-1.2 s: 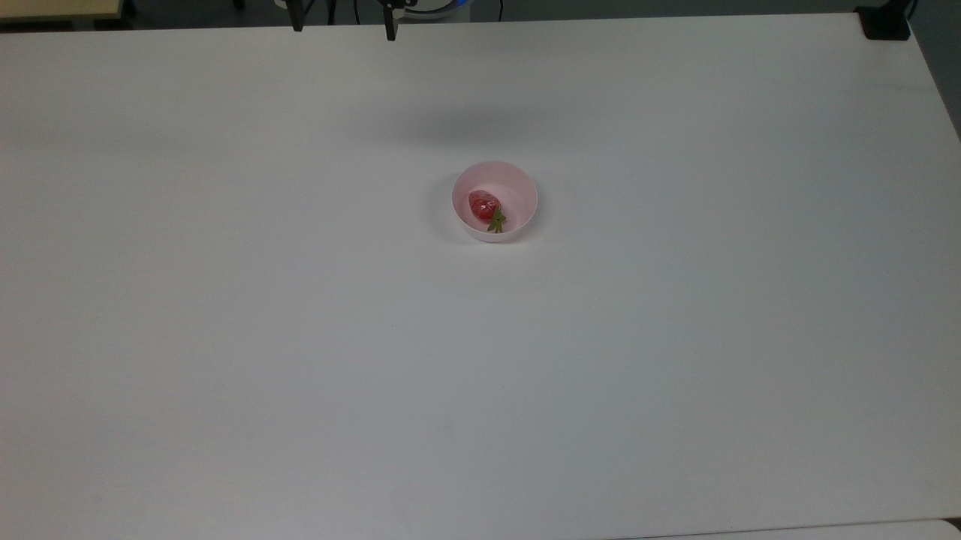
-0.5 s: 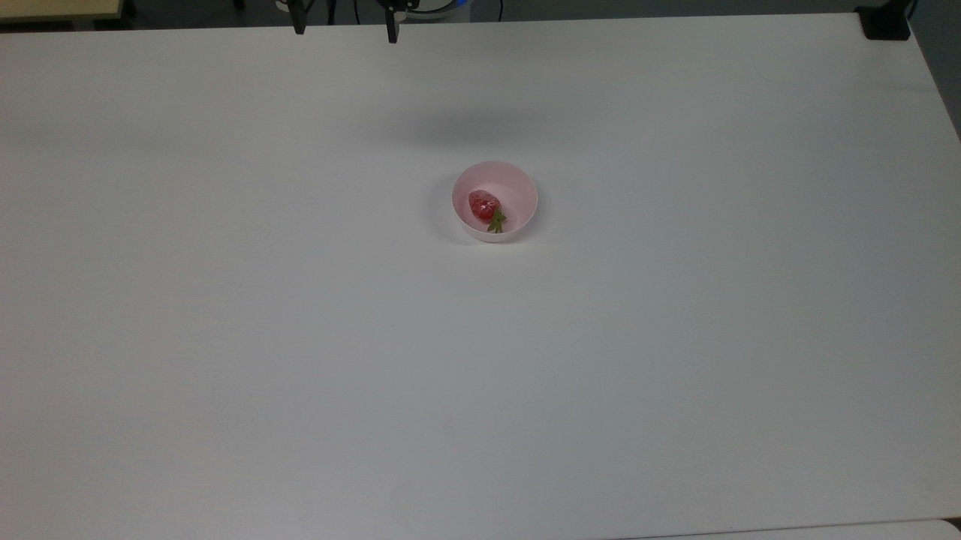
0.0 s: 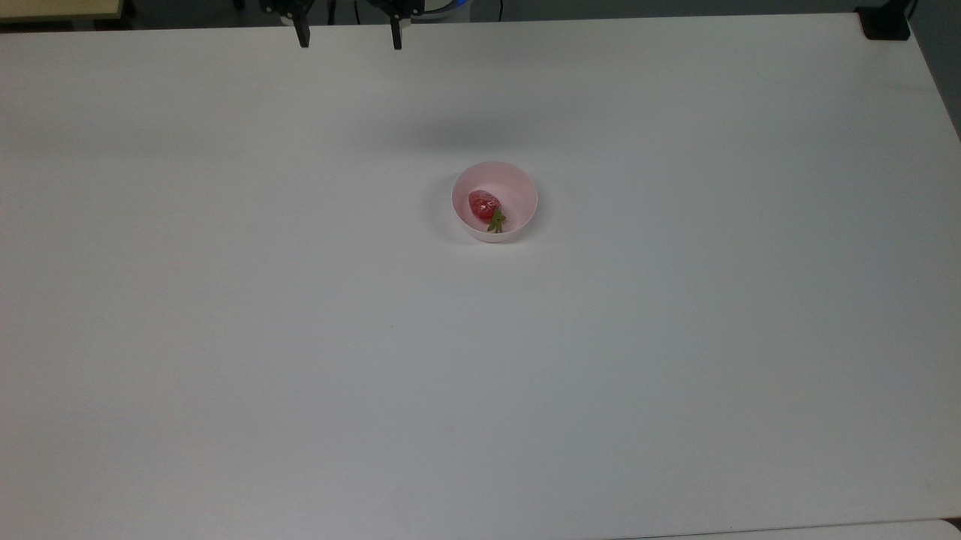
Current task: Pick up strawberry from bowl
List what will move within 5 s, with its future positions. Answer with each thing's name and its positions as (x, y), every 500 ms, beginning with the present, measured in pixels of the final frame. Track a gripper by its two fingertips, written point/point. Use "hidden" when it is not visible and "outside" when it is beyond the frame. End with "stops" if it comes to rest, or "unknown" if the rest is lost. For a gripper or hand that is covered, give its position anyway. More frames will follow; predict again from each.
red toy strawberry: (486, 210) (486, 210) (486, 210) (486, 210) (486, 210) hidden hidden hidden (490, 195) (496, 194) (499, 193)
gripper: (311, 45)/(393, 46) (382, 103)/(455, 90) (453, 170)/(517, 154) (471, 211)/(528, 198) (472, 222)/(526, 211) (488, 223)/(512, 219) (490, 223)/(511, 221) (467, 201)/(526, 198) (477, 193)/(534, 203) (481, 194)/(522, 201) (488, 196)/(513, 201)

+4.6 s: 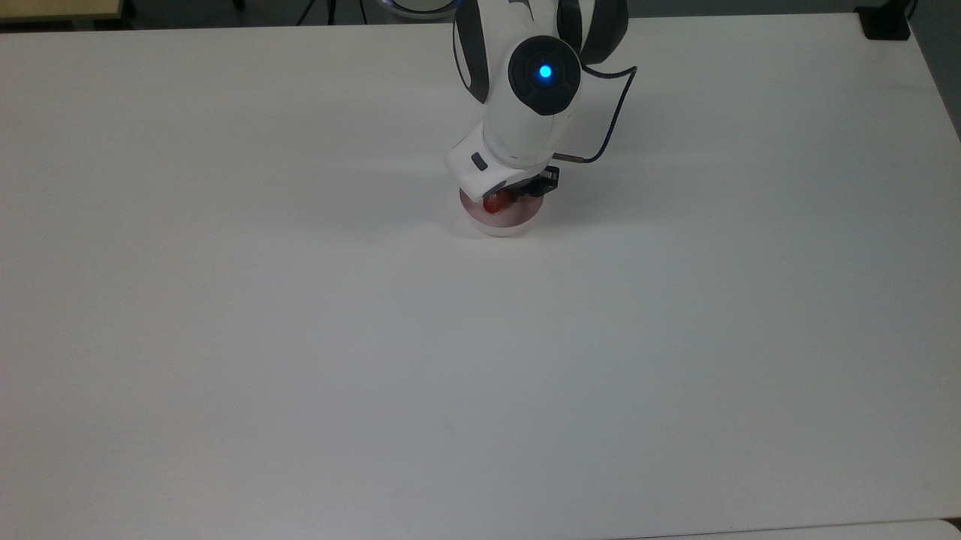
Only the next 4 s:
red toy strawberry: (499, 193) (498, 193) (489, 189) (434, 151) (373, 130) (348, 128) stops
gripper: (485, 196)/(516, 201) (488, 197)/(513, 201) (481, 194)/(507, 199) (433, 154)/(461, 159) (344, 128)/(370, 132) (337, 133)/(361, 135) (313, 130)/(372, 138) (308, 80)/(378, 94) (319, 5)/(399, 17)

